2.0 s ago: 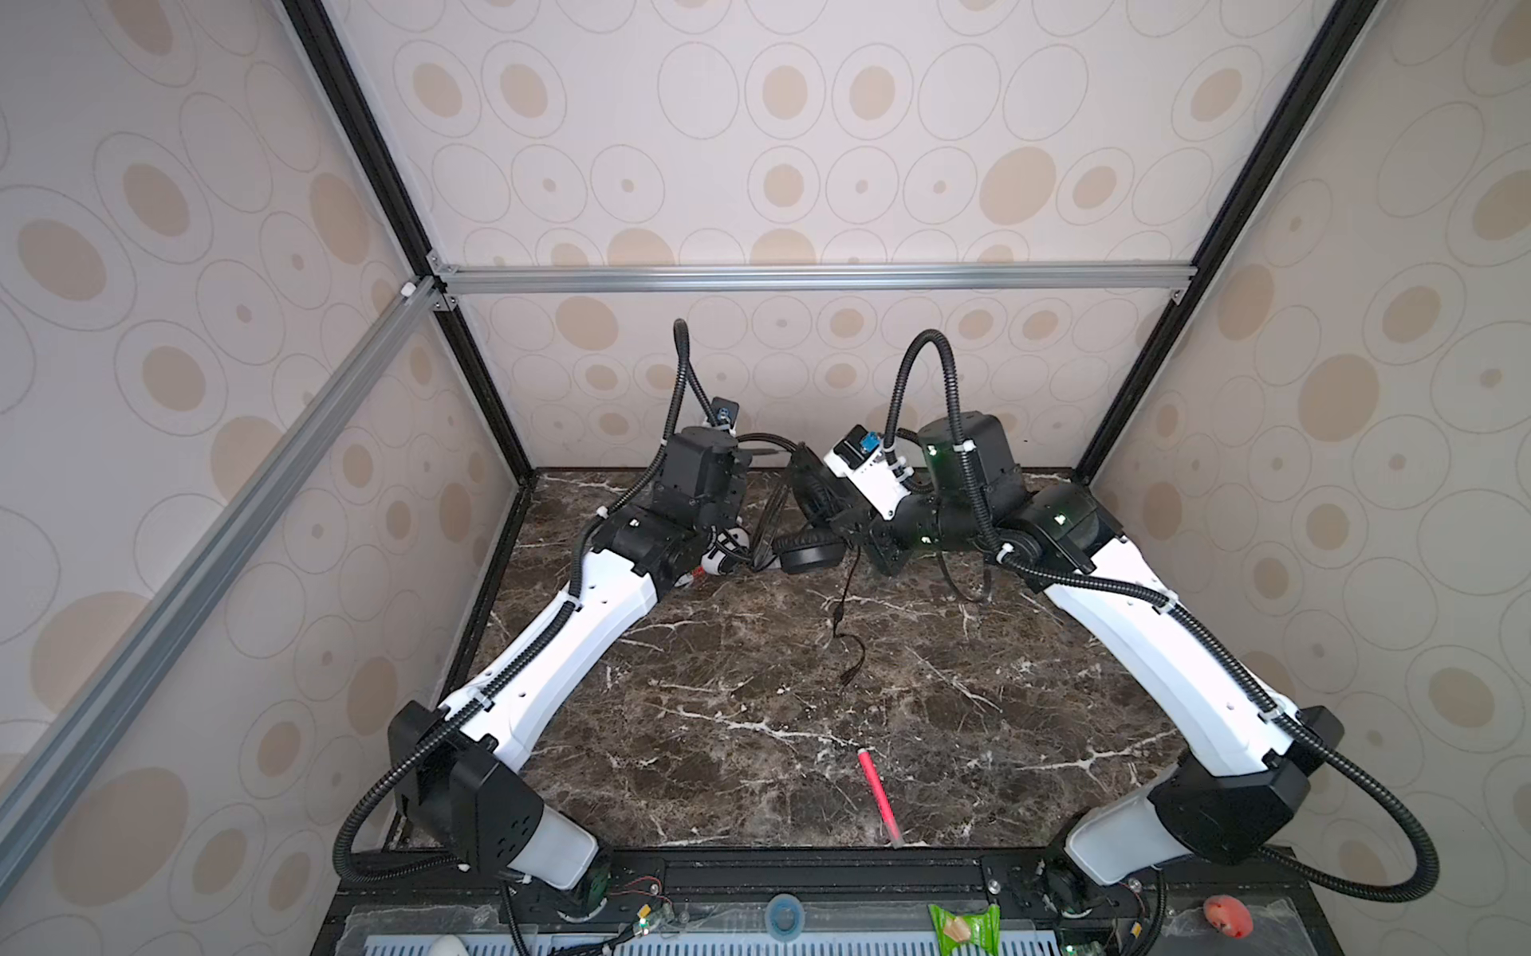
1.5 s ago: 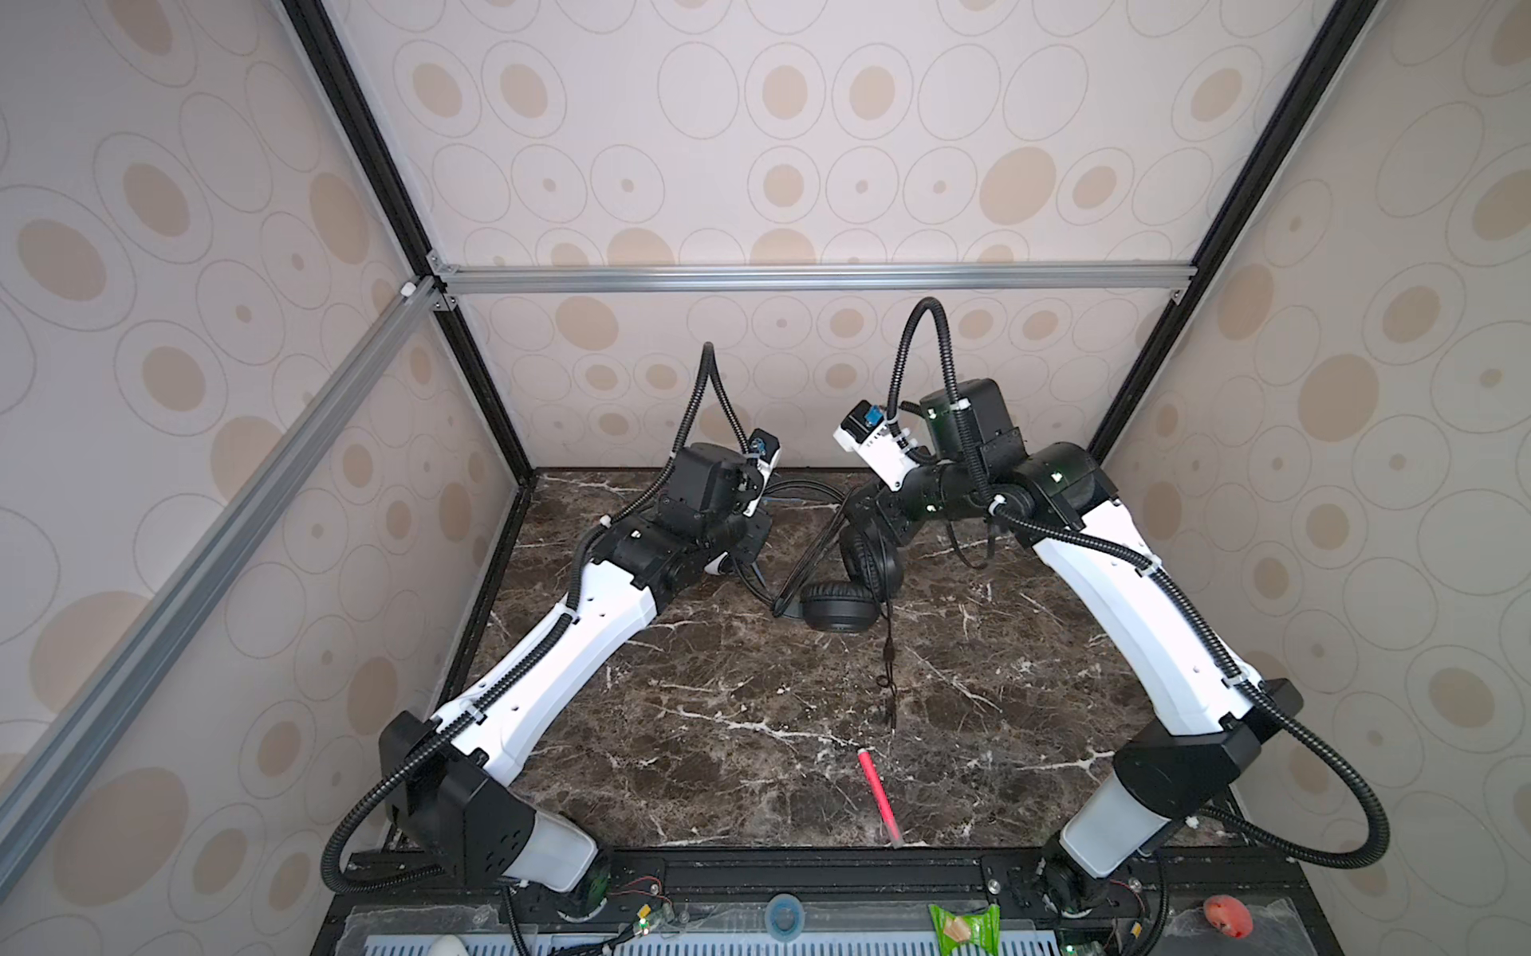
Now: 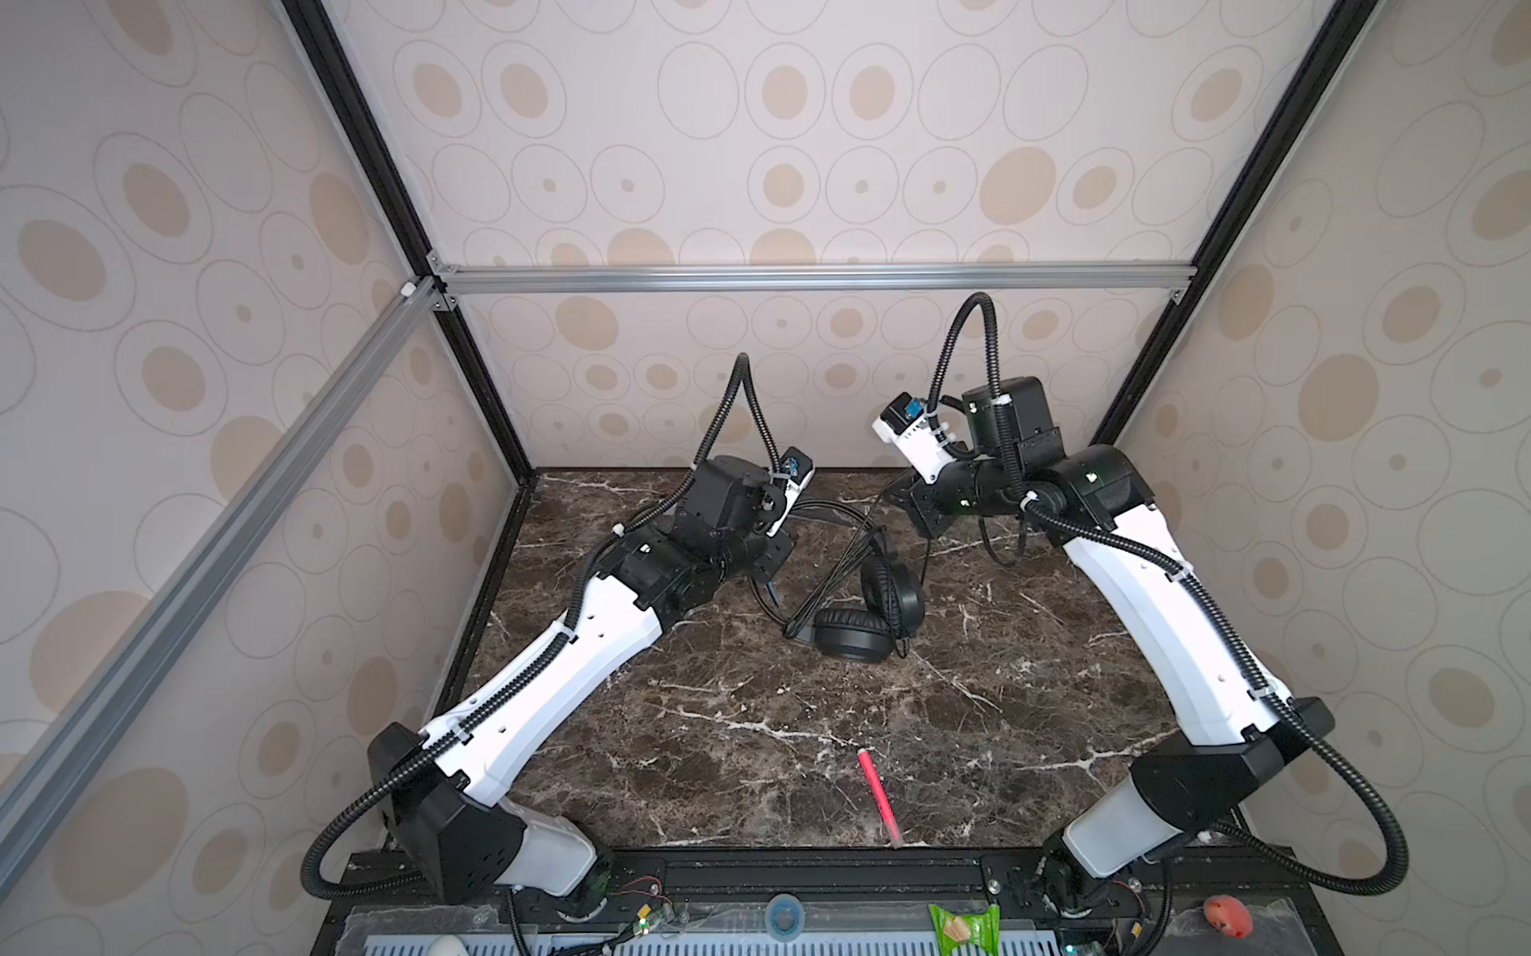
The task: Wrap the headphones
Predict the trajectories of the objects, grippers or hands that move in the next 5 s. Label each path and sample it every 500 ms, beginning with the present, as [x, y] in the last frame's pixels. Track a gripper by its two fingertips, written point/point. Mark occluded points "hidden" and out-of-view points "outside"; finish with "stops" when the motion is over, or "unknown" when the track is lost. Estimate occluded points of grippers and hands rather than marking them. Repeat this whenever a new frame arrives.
black headphones with blue padding: [847, 590] [853, 586] [872, 573] [913, 549] [931, 521] [940, 498] [938, 478] [931, 452] [921, 436] stops
robot's left gripper: [779, 520]/[782, 522] [781, 518]/[784, 520] [797, 501]/[800, 503] [829, 452]/[833, 454] [841, 429]/[844, 432] [838, 414]/[841, 415] [824, 403]/[828, 405] [806, 391]/[810, 392] [790, 384]/[794, 384] stops
robot's right gripper: [886, 493]/[889, 490] [888, 505]/[891, 503] [898, 491]/[901, 489] [903, 480]/[912, 476] [885, 506]/[897, 500] [883, 529]/[895, 523] [882, 551]/[892, 546] stops

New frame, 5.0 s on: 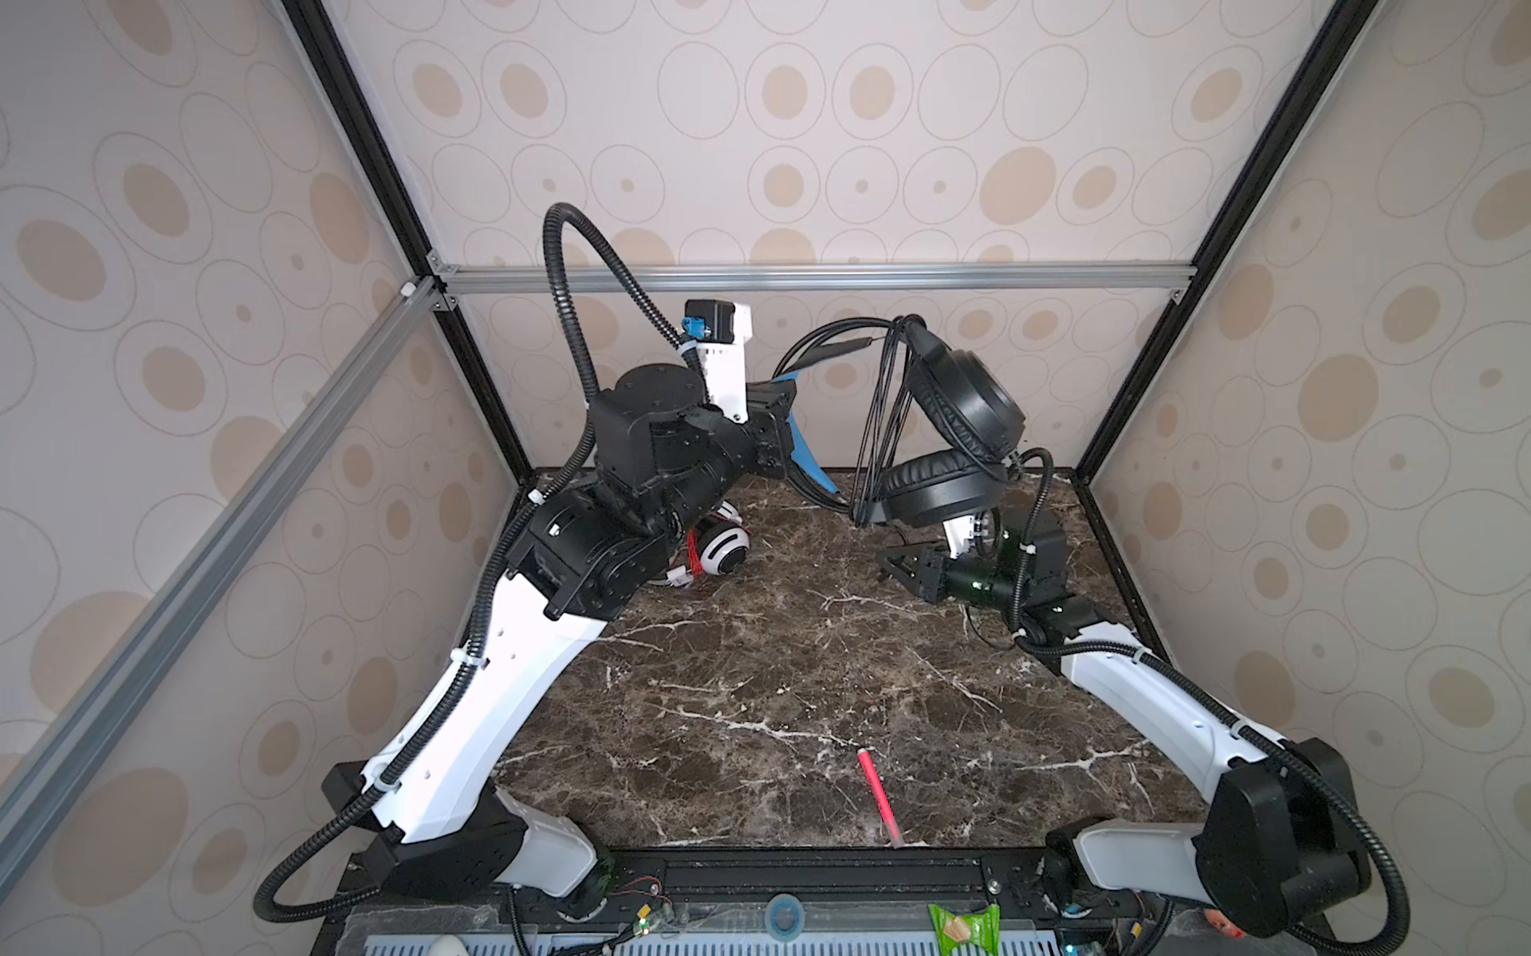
black headphones with blue padding: [919, 428] [921, 428] [923, 418] [925, 414] [924, 425] [922, 424] [921, 421] [919, 402] [873, 356] [843, 384] [830, 456]
robot's left gripper: [789, 386]/[793, 387] [789, 386]/[793, 387] [790, 380]/[794, 380] [789, 376]/[793, 377] [792, 383]/[796, 383] [791, 388]/[794, 388] [789, 384]/[793, 384] [786, 373]/[790, 373] [755, 355]/[759, 354] [738, 379]/[741, 378] [734, 445]/[738, 445]
robot's right gripper: [877, 555]/[885, 553] [877, 557]/[884, 555] [875, 559]/[880, 558] [873, 558]/[880, 556] [875, 554]/[883, 552] [876, 550]/[883, 548] [878, 554]/[884, 553] [879, 555]/[881, 554] [848, 592]/[850, 590] [835, 633]/[837, 630] [848, 599]/[851, 596]

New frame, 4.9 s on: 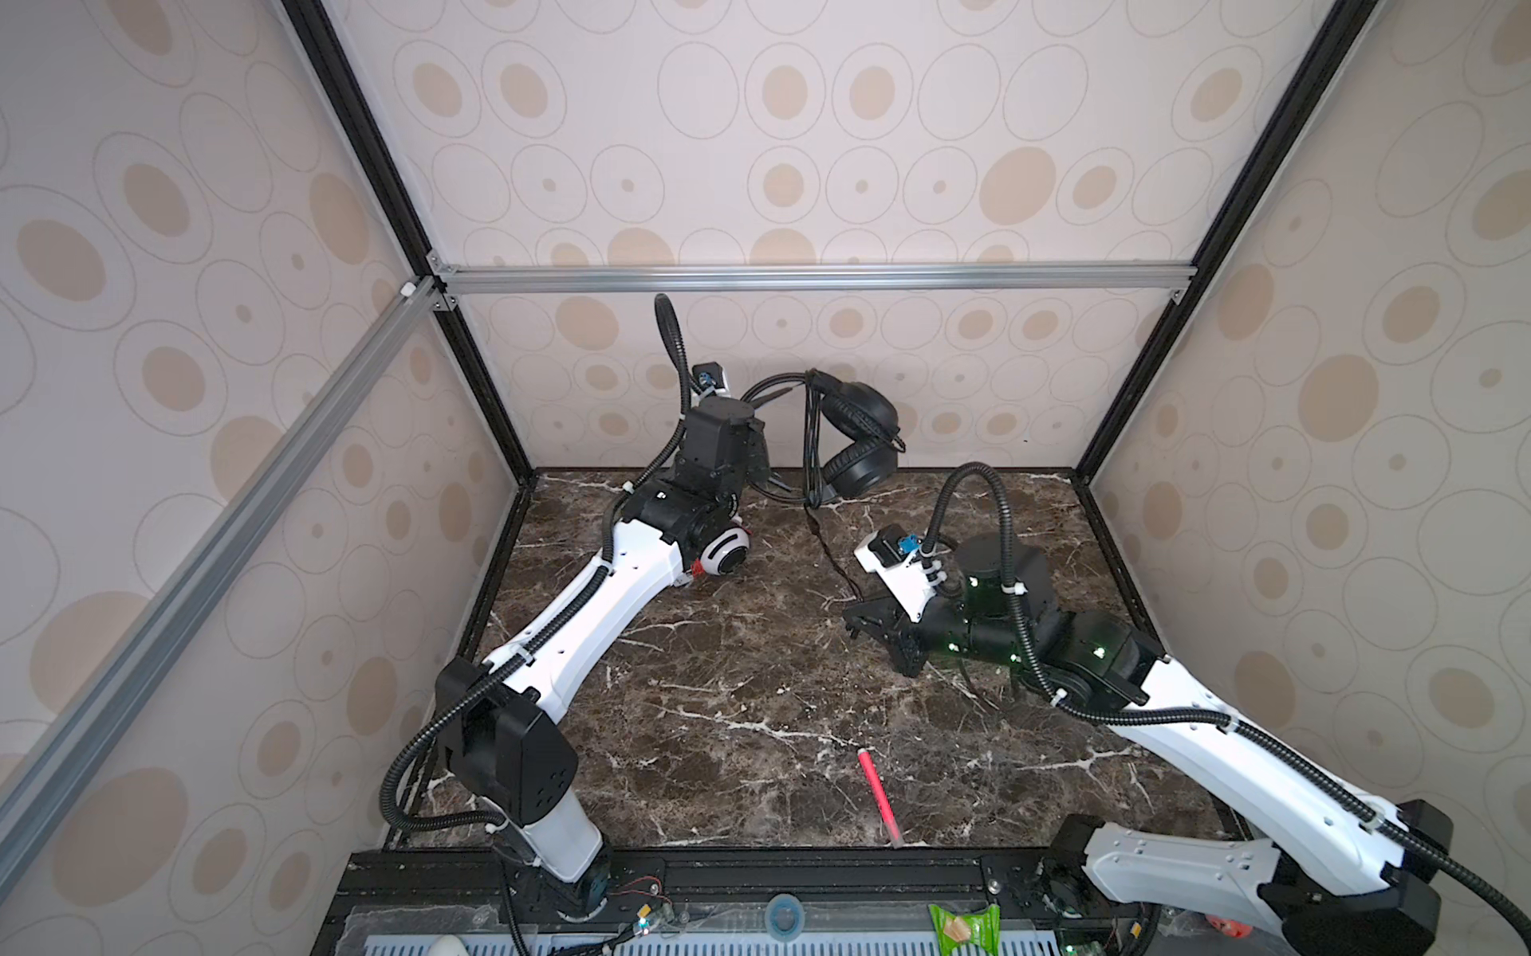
black headphones with blue padding: [830, 437] [829, 531] [830, 590] [835, 606] [840, 622] [848, 626] [852, 623] [856, 619] [858, 615] [861, 614] [852, 625]
robot's left gripper: [730, 428]/[734, 428] [762, 505]/[765, 506] [761, 539]/[764, 540] [774, 552]/[777, 554] [778, 553]/[781, 555] stops
robot's right gripper: [845, 613]/[848, 610] [850, 559]/[853, 556] [858, 553]/[860, 549] [855, 547]/[857, 543] [869, 548]/[870, 544] [852, 543]/[855, 539] [870, 532]/[872, 527] [862, 521]/[864, 516] [879, 519]/[880, 514] [898, 536]/[900, 532] [893, 554]/[896, 550]

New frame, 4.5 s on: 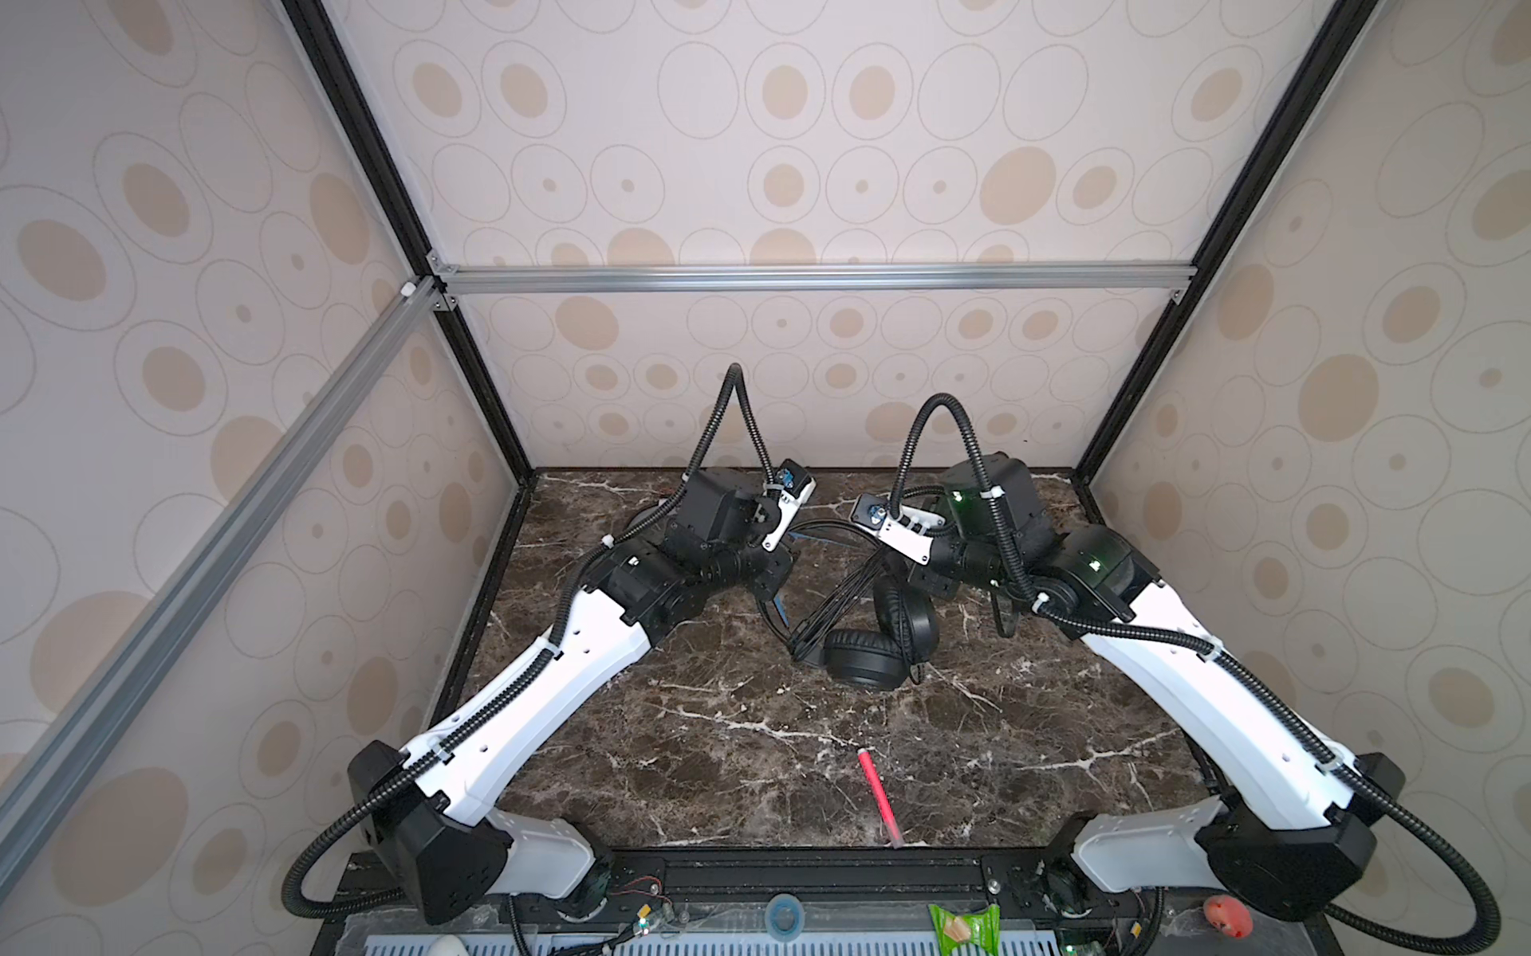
black headphones with blue padding: [861, 614] [852, 625] [843, 636] [833, 644] [838, 635] [846, 592] [849, 575] stops
robot's left gripper: [789, 541]/[791, 543] [787, 547]/[789, 549] [782, 554]/[785, 556] [770, 561]/[773, 563] [766, 579]/[768, 580] [778, 563]/[780, 563] [788, 552]/[790, 552] [778, 545]/[804, 546] [757, 515]/[807, 523] [640, 581]/[708, 582] [571, 624]/[634, 617]
robot's right gripper: [898, 536]/[900, 532] [893, 554]/[896, 550] [902, 569]/[911, 556] [923, 595]/[947, 571] [944, 585]/[987, 558] [935, 583]/[987, 553] [939, 594]/[995, 564] [933, 592]/[992, 562] [925, 584]/[987, 557] [976, 584]/[1046, 581] [997, 594]/[1061, 604]

